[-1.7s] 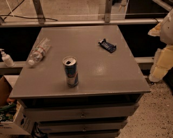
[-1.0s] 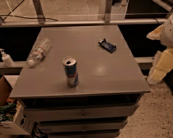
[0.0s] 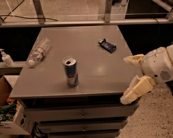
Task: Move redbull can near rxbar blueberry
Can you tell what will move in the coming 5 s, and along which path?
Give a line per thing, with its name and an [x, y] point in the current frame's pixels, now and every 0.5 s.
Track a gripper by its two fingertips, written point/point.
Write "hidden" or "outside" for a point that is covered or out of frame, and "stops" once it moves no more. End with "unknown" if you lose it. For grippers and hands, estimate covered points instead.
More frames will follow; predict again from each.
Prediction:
robot gripper: [124, 59]/[122, 101] [122, 58]/[120, 100] [117, 59]/[114, 101] [111, 61]/[106, 102] [103, 62]/[95, 101] [95, 61]/[84, 100] [85, 61]/[72, 101] [78, 61]/[62, 102] [76, 62]/[58, 101] [72, 63]/[56, 95] [69, 65]/[54, 89]

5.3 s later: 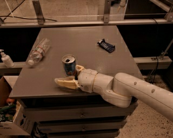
red bull can: [70, 70] [72, 68] [77, 67] [77, 59] [80, 57] [86, 58] [92, 58] [103, 51] [115, 48] [123, 46] [121, 44]
robot gripper: [64, 68]/[55, 80] [66, 67]/[58, 78] [71, 66]/[63, 77] [69, 60]/[61, 72] [73, 59]/[65, 71] [79, 59]/[71, 71] [85, 59]/[78, 71] [97, 53]/[91, 64] [109, 49]/[104, 60] [117, 47]/[111, 56] [116, 45]/[110, 53]

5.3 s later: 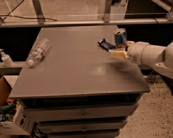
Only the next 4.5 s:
robot gripper: [115, 43]/[109, 51] [116, 42]/[109, 49] [117, 42]/[109, 49] [116, 42]/[109, 49] [116, 42]/[108, 48] [116, 43]/[108, 49] [119, 44]/[109, 51] [123, 44]/[109, 54] [133, 42]/[115, 55] [146, 40]/[125, 56]

